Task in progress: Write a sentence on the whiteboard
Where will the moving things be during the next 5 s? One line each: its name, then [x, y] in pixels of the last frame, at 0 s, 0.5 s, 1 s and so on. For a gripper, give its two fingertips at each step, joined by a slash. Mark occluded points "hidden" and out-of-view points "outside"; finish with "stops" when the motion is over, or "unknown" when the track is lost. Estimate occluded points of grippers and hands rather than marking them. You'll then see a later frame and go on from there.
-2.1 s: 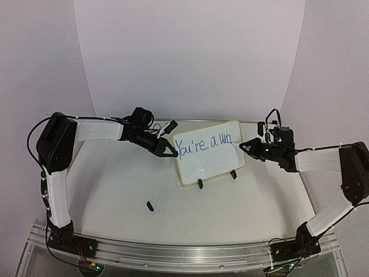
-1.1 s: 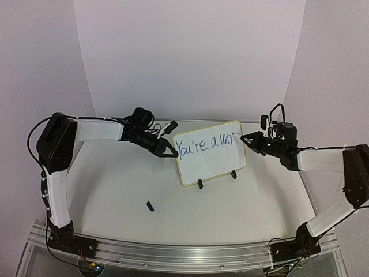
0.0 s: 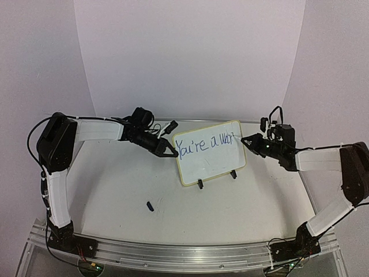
white marker with blue tip: [243, 140] [244, 146] [244, 140] [244, 140] [246, 138] [250, 134] [250, 142] [250, 140] [248, 141] stops
right gripper: [241, 141]/[242, 138] [242, 147]/[242, 145] [242, 141]/[242, 138] [242, 140]/[242, 138] [243, 139]/[244, 136] [248, 135]/[249, 132] [248, 142]/[248, 139] [247, 141]/[248, 138] [246, 142]/[247, 139] [244, 142]/[245, 140] [243, 143]/[244, 141]

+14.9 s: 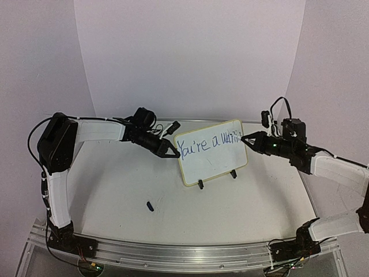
white marker with blue tip: [243, 139] [211, 166] [199, 168] [198, 169] [198, 171] [199, 174] [198, 172] [200, 166] [202, 166] [204, 169] [205, 169]
right gripper: [241, 140]/[242, 137] [209, 167]/[210, 164] [197, 169]/[197, 167] [196, 170]/[197, 168] [196, 172]/[196, 169] [197, 175]/[197, 172] [196, 173]/[197, 171] [198, 167]/[198, 165] [200, 167]/[200, 165] [202, 170]/[203, 168] [203, 170]/[204, 168]

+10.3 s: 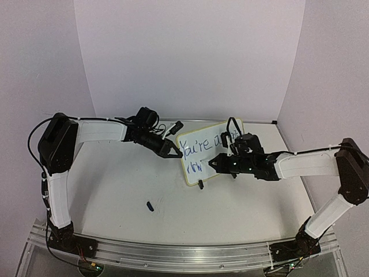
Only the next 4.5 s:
white marker with blue tip: [210, 163] [215, 167] [215, 170] [214, 169] [217, 165] [230, 157] [239, 153] [247, 153] stops
left gripper: [181, 157]/[183, 154] [181, 157]/[183, 154] [181, 157]/[183, 154] [182, 157]/[183, 154] [182, 158]/[184, 155] [183, 164]/[185, 161] [178, 170]/[179, 167] [170, 179]/[172, 175] [166, 195]/[168, 192] [162, 205]/[164, 202]
right gripper: [208, 164]/[209, 162] [213, 168]/[214, 166] [213, 171]/[214, 169] [211, 170]/[212, 168] [216, 166]/[216, 164] [228, 158]/[229, 155] [238, 154]/[239, 151] [245, 153]/[245, 150] stops

